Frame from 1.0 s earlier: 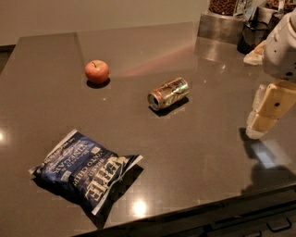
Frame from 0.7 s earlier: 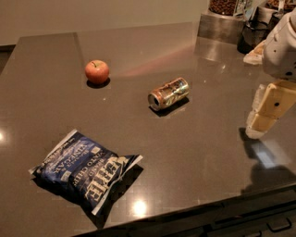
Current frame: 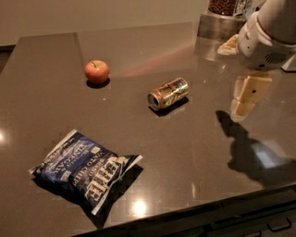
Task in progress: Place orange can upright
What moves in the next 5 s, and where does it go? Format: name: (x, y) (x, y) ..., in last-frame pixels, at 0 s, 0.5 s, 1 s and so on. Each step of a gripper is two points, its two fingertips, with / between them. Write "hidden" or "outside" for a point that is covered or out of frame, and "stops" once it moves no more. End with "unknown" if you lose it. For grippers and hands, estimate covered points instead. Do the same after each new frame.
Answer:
orange can: (168, 94) (168, 94) (168, 94) (168, 94) (168, 94) (169, 94) (170, 95) (173, 93) (180, 86) (184, 82) (184, 84)
robot gripper: (236, 118)/(219, 51) (224, 112)/(199, 50) (209, 105)/(176, 50) (200, 107)/(164, 57) (191, 109)/(153, 65) (182, 110)/(146, 74) (173, 111)/(150, 84) (169, 108)/(155, 89) (172, 99)/(160, 82) (172, 90)/(164, 74) (170, 87)/(166, 72)

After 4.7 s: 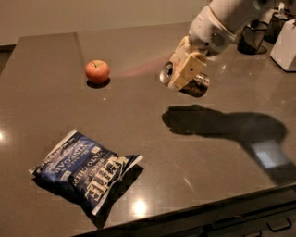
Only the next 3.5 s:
orange can: (185, 80) (183, 86) (183, 87) (182, 87) (181, 89) (181, 90) (181, 92) (182, 94)
robot gripper: (172, 87)/(165, 72) (169, 87)/(166, 72) (168, 83)/(171, 69) (169, 82)/(174, 69) (169, 82)/(177, 70) (170, 83)/(179, 72) (169, 89)/(188, 75) (168, 97)/(200, 79)

